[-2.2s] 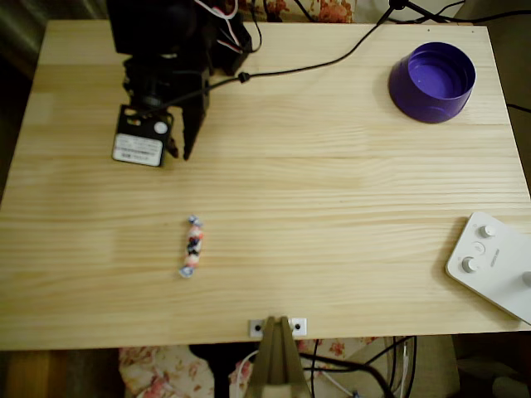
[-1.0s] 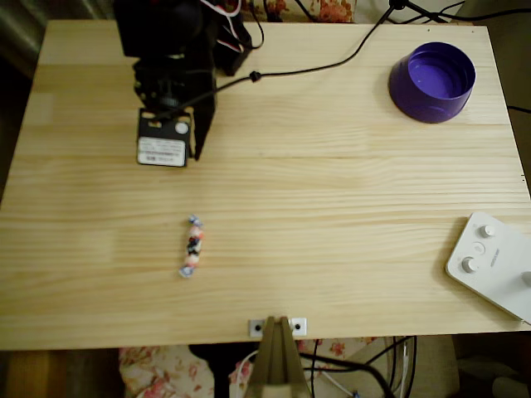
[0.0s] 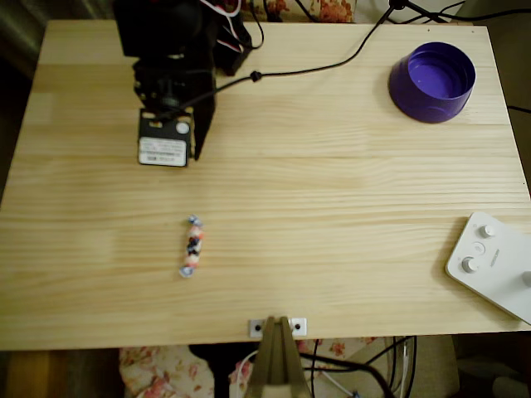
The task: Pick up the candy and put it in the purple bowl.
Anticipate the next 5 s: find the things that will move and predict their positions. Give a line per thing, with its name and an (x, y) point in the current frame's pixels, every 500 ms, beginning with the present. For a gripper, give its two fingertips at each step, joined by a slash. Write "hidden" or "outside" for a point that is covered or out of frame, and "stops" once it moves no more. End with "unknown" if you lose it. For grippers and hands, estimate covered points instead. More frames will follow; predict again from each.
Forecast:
gripper: (196, 160)/(195, 160) (195, 161)/(195, 161) (195, 161)/(195, 161) (201, 158)/(200, 158) (195, 168)/(194, 168) (201, 211)/(200, 211) (205, 240)/(193, 239) (205, 244)/(165, 241) (208, 240)/(169, 236) (208, 239)/(177, 234) (208, 245)/(194, 243)

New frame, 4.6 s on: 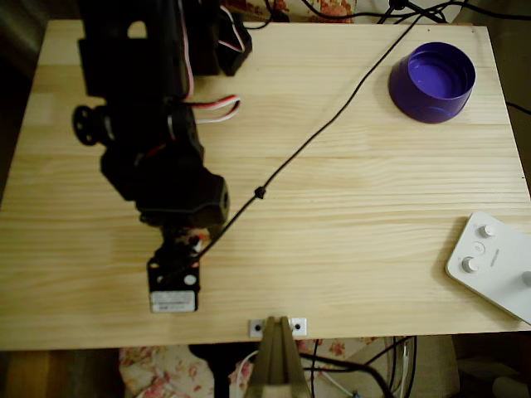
wrapped candy: (192, 246) (204, 248) (193, 246) (178, 222) (246, 171) (333, 66) (408, 6) hidden (467, 16) (481, 22) (462, 45)
gripper: (208, 240)/(178, 236) (206, 245)/(200, 244) (196, 242)/(191, 241) (184, 217)/(179, 216) (244, 171)/(238, 172) (328, 80)/(323, 84) (399, 21)/(395, 26) (440, 7)/(438, 13) (459, 28)/(458, 33) (476, 31)/(474, 36) (474, 35)/(472, 44)

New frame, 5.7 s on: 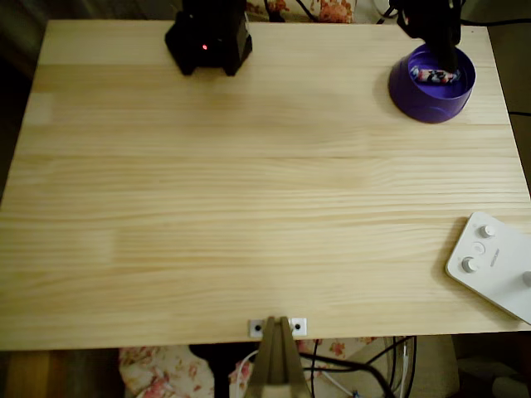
gripper: (464, 46)/(456, 72) (418, 95)/(415, 104) (337, 164)/(337, 165) (220, 184)/(219, 184) (178, 167)/(177, 167) (182, 157)/(181, 157) stops

